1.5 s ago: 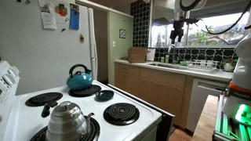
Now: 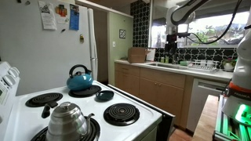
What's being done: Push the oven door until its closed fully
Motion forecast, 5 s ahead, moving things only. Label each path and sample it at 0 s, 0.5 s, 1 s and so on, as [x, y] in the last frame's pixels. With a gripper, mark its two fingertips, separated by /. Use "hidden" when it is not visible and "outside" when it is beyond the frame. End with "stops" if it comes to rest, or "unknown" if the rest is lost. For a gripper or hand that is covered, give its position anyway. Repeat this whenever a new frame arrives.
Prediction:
gripper: [173, 55]/[168, 57] [164, 70]/[160, 71] [158, 78]/[154, 78] [157, 78]/[153, 78] [152, 79]/[148, 79] [148, 86]/[145, 86] [144, 92]/[144, 92] [140, 97]/[140, 97] [138, 99]/[138, 99] [136, 99]/[136, 99] [136, 99]/[136, 99]

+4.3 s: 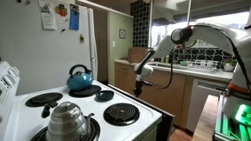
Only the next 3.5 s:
oven door: [143, 114] [143, 114] [142, 115] [139, 116] [135, 118] stops
gripper: [136, 99]/[136, 99] [136, 99]/[136, 99] [135, 99]/[135, 99] [134, 99]/[134, 99] [126, 99]/[126, 99] [123, 96]/[123, 96] [131, 87]/[130, 87] [140, 79]/[137, 80]

